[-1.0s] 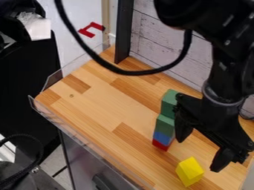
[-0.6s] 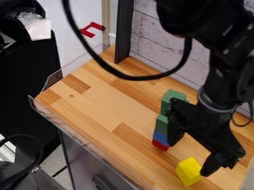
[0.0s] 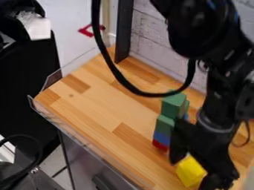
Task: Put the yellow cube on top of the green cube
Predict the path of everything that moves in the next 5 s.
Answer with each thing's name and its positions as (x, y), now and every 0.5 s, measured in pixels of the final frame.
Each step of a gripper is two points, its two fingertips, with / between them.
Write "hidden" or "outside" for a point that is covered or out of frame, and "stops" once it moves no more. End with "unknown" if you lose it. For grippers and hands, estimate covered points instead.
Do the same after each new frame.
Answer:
yellow cube: (190, 171) (190, 171) (189, 171) (190, 171) (190, 171) (190, 171) (190, 171) (191, 171) (190, 176) (192, 158) (193, 128)
black robot gripper: (173, 163)/(201, 189) (170, 176)/(200, 189) (170, 170)/(197, 189) (169, 167)/(195, 189) (171, 163)/(195, 189) (175, 160)/(197, 189) (177, 158)/(199, 188) (179, 161)/(197, 189) (179, 171)/(194, 189) (180, 154)/(200, 174) (179, 127)/(203, 144)

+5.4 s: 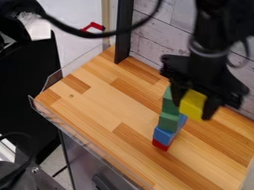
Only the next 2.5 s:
yellow cube: (194, 104) (184, 95) (175, 87) (173, 84) (175, 84) (177, 85)
black robot gripper: (177, 106)/(206, 119) (169, 98)/(197, 109) (160, 90)/(188, 99) (157, 88)/(187, 97) (158, 88)/(190, 99) (160, 89)/(192, 100)

